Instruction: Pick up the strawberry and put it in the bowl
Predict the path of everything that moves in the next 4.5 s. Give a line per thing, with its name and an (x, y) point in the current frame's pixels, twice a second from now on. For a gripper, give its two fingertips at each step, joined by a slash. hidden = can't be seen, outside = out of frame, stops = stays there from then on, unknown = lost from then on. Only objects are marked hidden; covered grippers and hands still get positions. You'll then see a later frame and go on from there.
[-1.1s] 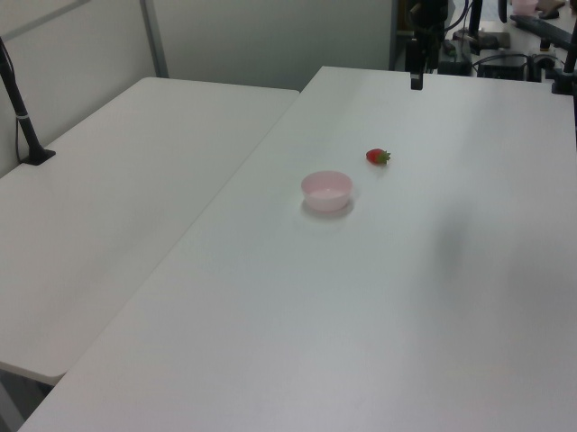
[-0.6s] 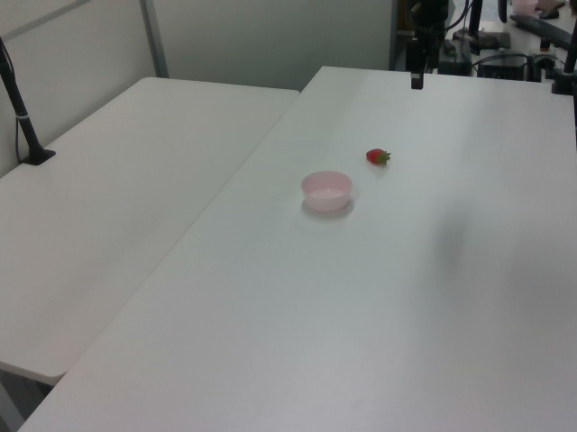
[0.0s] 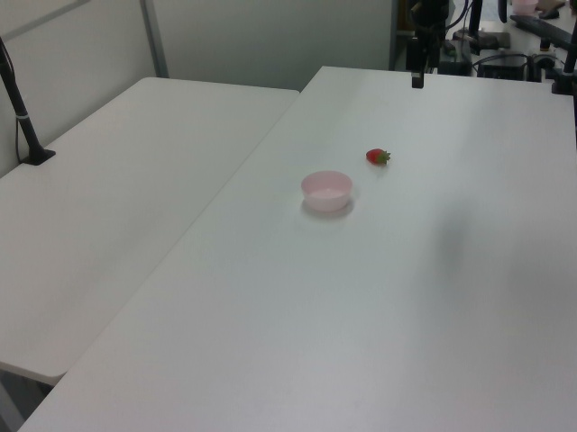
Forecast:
red strawberry: (378, 157) (378, 157) (378, 157) (378, 157) (378, 156) (376, 151) (349, 153) (339, 178) (338, 194) (336, 196)
gripper: (433, 68)/(418, 87) (438, 65)/(419, 82) (416, 102)/(389, 114) (398, 132)/(371, 141) (387, 151)/(367, 158) (379, 150)/(366, 155) (349, 148)/(336, 153) (339, 165)/(322, 174) (358, 149)/(333, 166) (404, 96)/(386, 118)

